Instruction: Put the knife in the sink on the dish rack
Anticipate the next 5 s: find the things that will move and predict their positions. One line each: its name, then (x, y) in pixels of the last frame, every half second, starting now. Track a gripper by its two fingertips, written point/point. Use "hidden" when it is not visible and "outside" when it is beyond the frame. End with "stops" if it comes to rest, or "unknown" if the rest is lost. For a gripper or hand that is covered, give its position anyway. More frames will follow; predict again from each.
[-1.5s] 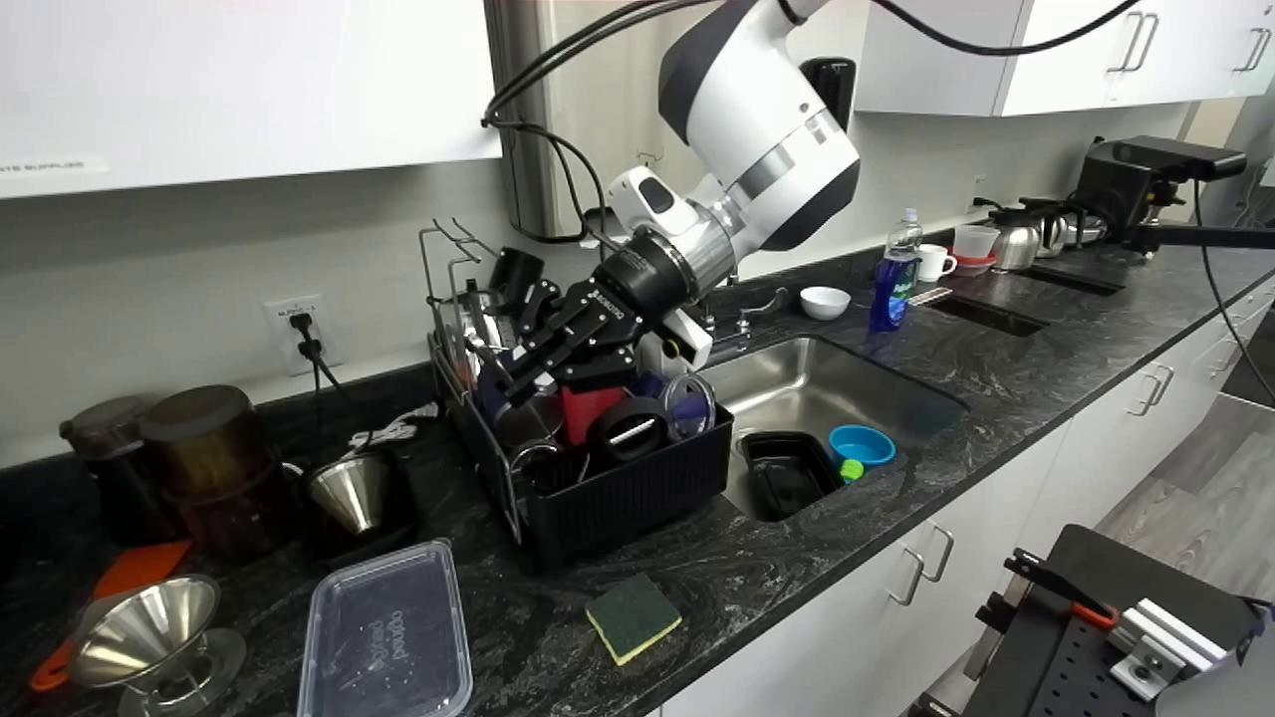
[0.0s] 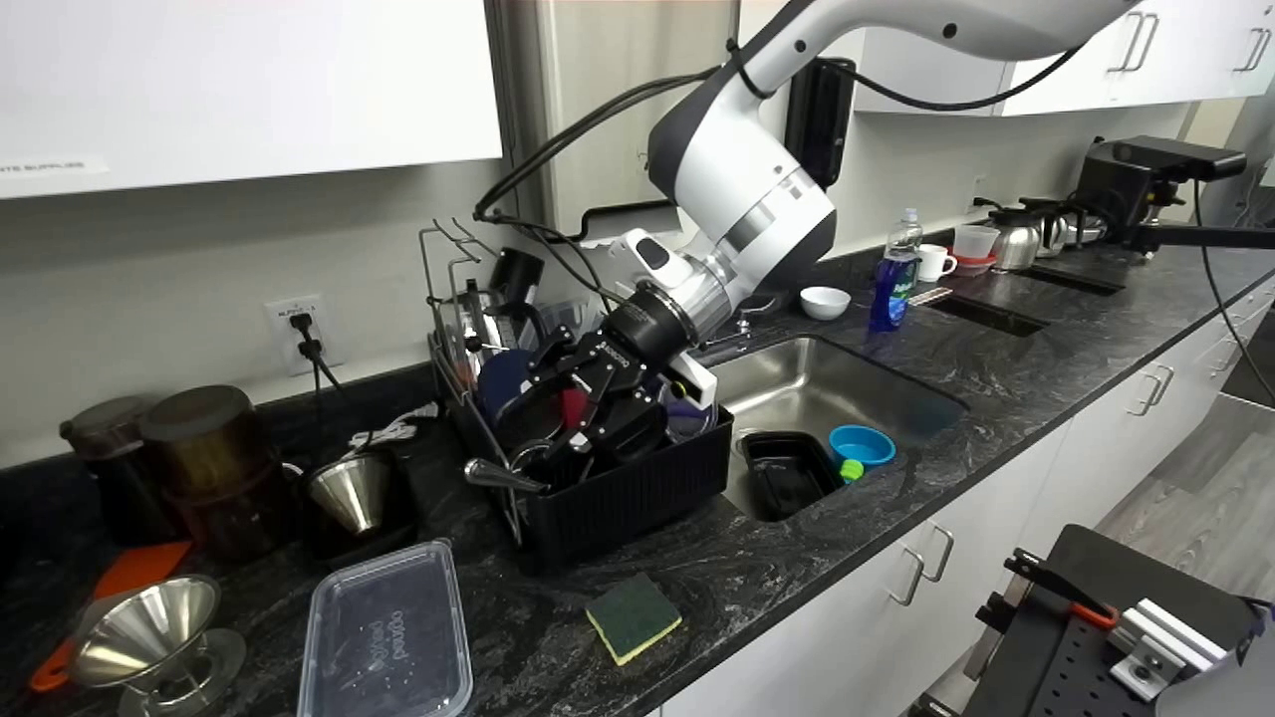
gripper: (514, 425)/(550, 464) (499, 368)/(553, 424) (520, 333)/(571, 383) (570, 305)/(609, 350) (637, 283)/(655, 320) (716, 266)/(712, 298) (808, 268)/(789, 299) (856, 255)/(830, 283) (888, 271)/(858, 299) (919, 287)/(888, 314) (919, 288)/(887, 314)

